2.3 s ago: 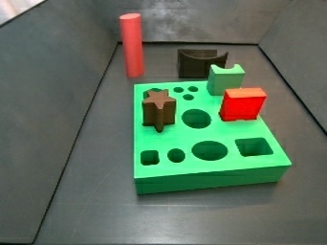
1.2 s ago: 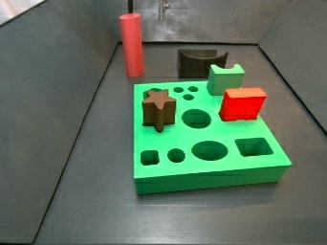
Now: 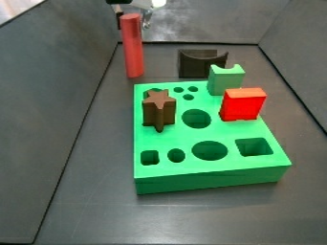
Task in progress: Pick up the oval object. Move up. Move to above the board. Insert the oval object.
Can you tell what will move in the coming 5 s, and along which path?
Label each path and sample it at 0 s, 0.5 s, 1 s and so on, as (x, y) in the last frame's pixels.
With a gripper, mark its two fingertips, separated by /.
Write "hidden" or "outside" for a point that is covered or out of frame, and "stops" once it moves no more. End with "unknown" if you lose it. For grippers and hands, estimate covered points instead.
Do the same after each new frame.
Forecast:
red oval peg: (132, 45) (132, 45) (131, 43) (130, 35) (127, 16) (122, 3) (117, 0) (118, 0) (127, 0) (146, 0) (153, 0)
gripper: (145, 38)/(124, 30) (138, 35)/(128, 32) (137, 35)/(127, 31) (137, 25)/(127, 22) (134, 6)/(123, 3) outside outside outside outside outside outside

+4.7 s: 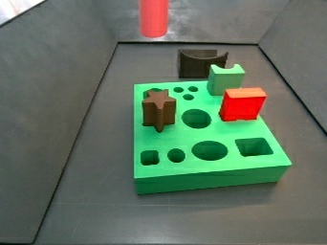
red oval peg: (154, 0) (152, 0) (149, 0) (149, 0) (148, 0) (160, 13) (174, 36) (184, 59) (189, 70) (198, 77) (213, 88)
gripper: outside outside outside outside outside outside (183, 17)/(176, 5) (193, 51)/(185, 37) (198, 61)/(190, 45) (212, 67)/(200, 52) (228, 79)/(212, 65)

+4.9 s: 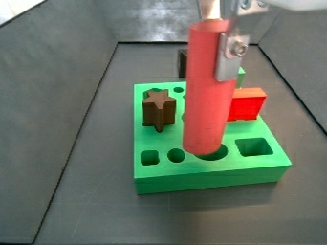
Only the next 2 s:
red oval peg: (210, 87) (223, 94) (227, 101) (220, 103) (215, 123)
gripper: (226, 77)/(210, 63) (242, 83)/(223, 71) (244, 94)/(227, 79) (236, 97)/(222, 82) (228, 120)/(217, 101)

